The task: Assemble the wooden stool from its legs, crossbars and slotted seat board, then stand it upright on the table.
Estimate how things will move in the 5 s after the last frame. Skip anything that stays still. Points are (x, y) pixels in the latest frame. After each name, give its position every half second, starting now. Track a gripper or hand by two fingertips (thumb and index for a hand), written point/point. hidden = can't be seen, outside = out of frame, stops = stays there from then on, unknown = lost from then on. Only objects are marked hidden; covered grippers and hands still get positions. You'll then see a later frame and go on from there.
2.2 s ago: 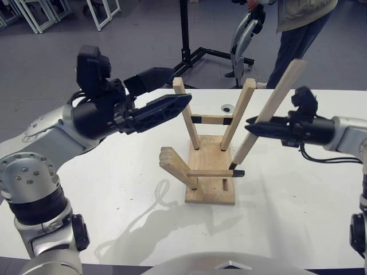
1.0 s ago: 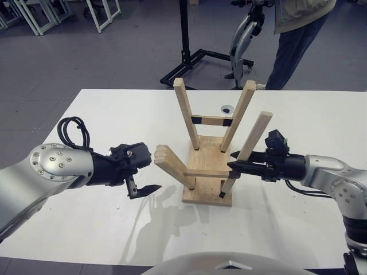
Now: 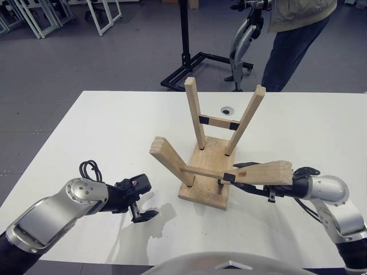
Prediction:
wooden stool: (205, 148) (205, 148) (205, 148) (204, 148) (204, 145) (209, 136) (210, 132) (210, 132) (209, 131) (212, 132) (214, 135)
wooden stool leg: (256, 174) (256, 179) (252, 179) (246, 175) (240, 170) (233, 158) (230, 153) (230, 152) (230, 152) (237, 152) (246, 152)
left gripper: (146, 187)/(159, 213) (145, 186)/(157, 211) (145, 185)/(158, 210) (147, 185)/(160, 210) (153, 182)/(165, 206) (174, 163)/(185, 184) (196, 117)/(215, 126) (202, 112)/(221, 115) (212, 56)/(234, 54) (208, 57)/(222, 61) (188, 124)/(187, 139)
right gripper: (233, 165)/(231, 182) (232, 169)/(229, 188) (229, 171)/(226, 189) (226, 171)/(222, 187) (222, 168)/(218, 183) (218, 156)/(214, 168) (216, 151)/(212, 162) (216, 151)/(212, 162) (216, 151)/(211, 162) (222, 150)/(218, 163) (228, 150)/(226, 165)

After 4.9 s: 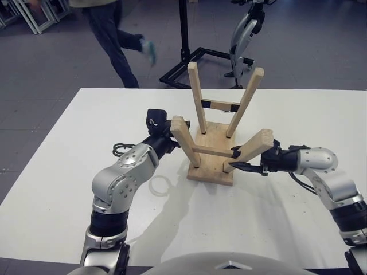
wooden stool: (216, 133) (205, 140) (206, 139) (204, 141) (196, 135) (188, 128) (188, 128) (186, 126) (212, 127) (209, 139) (208, 141)
wooden stool leg: (248, 151) (237, 156) (239, 157) (237, 162) (222, 155) (209, 146) (209, 146) (205, 142) (199, 155) (178, 156) (176, 151)
left gripper: (190, 122)/(190, 138) (179, 132)/(175, 144) (112, 146)/(131, 150) (126, 160)/(143, 167) (128, 166)/(145, 174) (131, 184)/(146, 197) (202, 129)/(223, 150) (201, 126)/(216, 139) (194, 146)/(204, 155) (169, 144)/(177, 155) (169, 134)/(176, 144)
right gripper: (231, 149)/(228, 163) (220, 155)/(218, 170) (221, 155)/(220, 170) (238, 169)/(236, 195) (227, 162)/(220, 191) (236, 147)/(222, 174) (248, 148)/(233, 172) (249, 144)/(235, 168) (263, 132)/(245, 155) (275, 121)/(267, 150) (261, 126)/(251, 151)
hand on the left: (40, 8)/(38, 14) (17, 26)/(13, 30) outside outside outside outside outside outside outside outside outside

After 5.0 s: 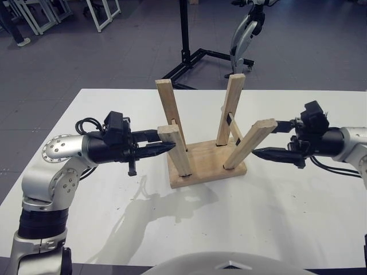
wooden stool: (208, 141) (209, 147) (207, 146) (207, 149) (208, 150) (208, 150) (206, 148) (201, 144) stops
wooden stool leg: (176, 151) (171, 160) (169, 158) (169, 164) (169, 166) (169, 166) (167, 163) (160, 153) (160, 153) (160, 158) (161, 161)
left gripper: (169, 134)/(176, 144) (164, 144)/(171, 156) (161, 142)/(168, 152) (160, 152)/(166, 166) (162, 144)/(166, 165) (200, 75)/(216, 101) (231, 73)/(244, 95) (235, 60)/(236, 83) (196, 36)/(210, 41) (183, 52)/(198, 60) outside
right gripper: (261, 126)/(251, 151) (261, 144)/(254, 158) (258, 142)/(251, 153) (259, 144)/(251, 158) (260, 152)/(251, 173) (270, 163)/(261, 180) (267, 160)/(258, 178) (263, 159)/(253, 177) (254, 157)/(242, 174) stops

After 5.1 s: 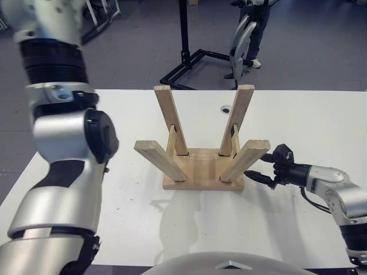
wooden stool: (203, 146) (203, 146) (202, 147) (203, 147) (204, 146) (206, 155) (205, 194) (203, 182) (202, 181) (202, 181) (204, 178)
wooden stool leg: (161, 161) (161, 161) (159, 158) (160, 159) (165, 164) (167, 164) (160, 176) (164, 161) (164, 161) (164, 161) (168, 157)
black wheeled stand: (198, 53) (198, 53) (198, 53) (198, 53) (198, 53) (198, 53) (199, 52) (204, 51) (209, 52) (211, 54) (212, 54)
silver humanoid robot: (245, 41) (245, 41) (245, 41) (245, 41) (245, 41) (245, 41) (247, 41) (252, 40) (254, 40) (255, 41) (264, 42)
left gripper: outside (130, 128)/(122, 152) (143, 133)/(138, 157) (157, 136)/(154, 152) (164, 144)/(163, 155) (170, 138)/(170, 147) (169, 131)/(165, 129) (156, 114)/(156, 107) (142, 118)/(141, 119) (158, 167)/(159, 186) (169, 194)/(173, 217)
right gripper: (255, 156)/(243, 172) (264, 136)/(260, 158) (259, 136)/(259, 164) (247, 146)/(243, 176) (240, 146)/(240, 158) (246, 146)/(244, 155) (257, 151)/(254, 147) (250, 145)/(250, 134) (253, 155)/(254, 154) (248, 179)/(250, 197) (245, 196)/(245, 220)
hand on the left: outside outside outside outside outside (311, 6)/(312, 10) (327, 10)/(329, 14) (325, 5)/(327, 9) outside outside outside

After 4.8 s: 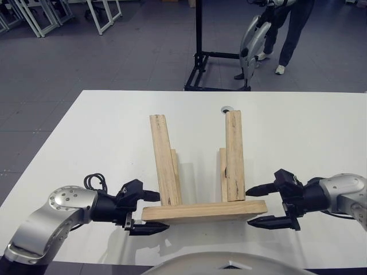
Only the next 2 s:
wooden stool: (202, 181) (203, 171) (200, 155) (205, 141) (213, 138)
wooden stool leg: (164, 161) (167, 146) (163, 140) (165, 150) hidden
black wheeled stand: (212, 54) (214, 54) (223, 54) (243, 52) (258, 52)
silver humanoid robot: (256, 42) (271, 41) (280, 40) (288, 39) (291, 39)
left gripper: (167, 197)/(170, 226) (168, 182)/(173, 197) (164, 153)/(169, 153) (161, 126)/(163, 109) (160, 117)/(155, 91)
right gripper: (245, 193)/(247, 222) (248, 182)/(244, 197) (254, 148)/(252, 147) (259, 131)/(259, 115) (258, 127)/(254, 108)

